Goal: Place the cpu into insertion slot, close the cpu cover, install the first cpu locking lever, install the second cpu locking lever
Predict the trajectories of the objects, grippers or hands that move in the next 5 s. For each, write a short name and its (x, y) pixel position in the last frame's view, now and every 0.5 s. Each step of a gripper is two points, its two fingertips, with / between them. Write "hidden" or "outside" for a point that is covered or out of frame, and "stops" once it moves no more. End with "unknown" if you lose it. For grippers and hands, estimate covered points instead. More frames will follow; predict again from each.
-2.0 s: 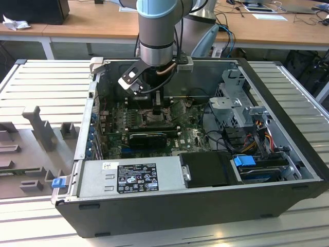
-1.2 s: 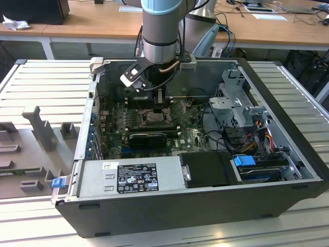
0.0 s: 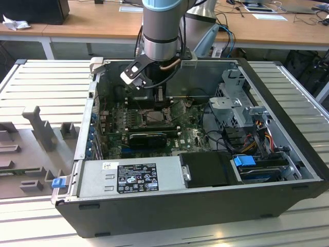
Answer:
gripper: (158, 110)/(158, 110) (158, 110)/(158, 109) (158, 109)/(158, 109) (158, 109)/(158, 109) (158, 106)/(158, 106) (158, 104)/(158, 104) (158, 104)/(158, 104) (159, 104)/(159, 104) (159, 104)/(159, 103) stops

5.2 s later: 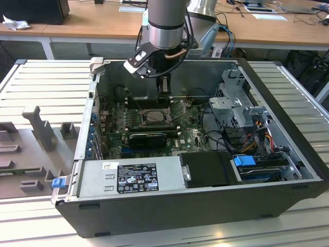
gripper: (162, 103)/(162, 103) (162, 102)/(162, 102) (163, 102)/(163, 101) (166, 102)/(166, 101) (167, 101)/(167, 101) (168, 101)/(168, 101) (168, 100)/(168, 100) (169, 98)/(169, 98) (173, 98)/(173, 98) (176, 98)/(176, 98) (178, 98)/(178, 98)

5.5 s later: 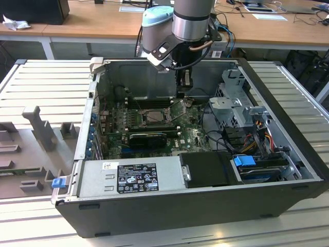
gripper: (180, 98)/(180, 98) (181, 98)/(181, 98) (183, 98)/(183, 98) (185, 98)/(185, 98) (186, 98)/(186, 98) (186, 101)/(186, 101) (188, 105)/(188, 105) (189, 105)/(189, 105) (191, 106)/(191, 106) (192, 108)/(192, 107) (190, 108)/(190, 108)

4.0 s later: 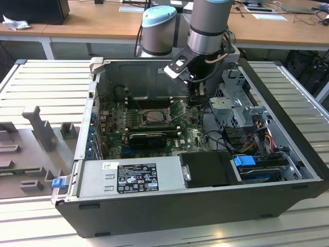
gripper: (191, 106)/(191, 106) (192, 108)/(192, 107) (190, 108)/(190, 108) (187, 108)/(187, 108) (186, 108)/(186, 108) (185, 108)/(185, 108) (184, 108)/(184, 108) (183, 108)/(183, 108) (183, 108)/(182, 108) stops

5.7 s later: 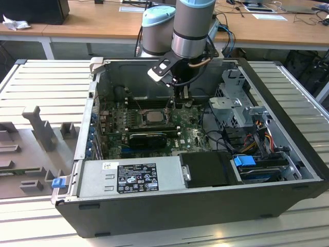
metal CPU socket cover: (169, 108) (168, 108) (166, 108) (160, 111) (156, 115) stops
gripper: (177, 108)/(177, 108) (176, 108)/(176, 108) (174, 108)/(174, 108) (172, 108)/(171, 108) (168, 108)/(168, 108) (167, 110)/(167, 110) (164, 112)/(164, 112) (160, 113)/(160, 112) (159, 113)/(159, 113) (157, 114)/(157, 114) (155, 115)/(155, 115)

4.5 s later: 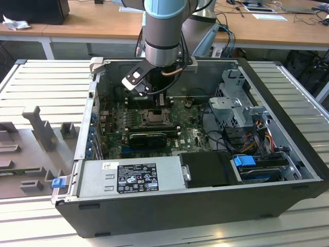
gripper: (157, 114)/(157, 114) (155, 115)/(155, 115) (152, 116)/(152, 116) (151, 118)/(151, 118) (151, 119)/(151, 119) (152, 118)/(152, 118) (152, 114)/(152, 114) (156, 114)/(156, 114) (158, 114)/(158, 114) stops

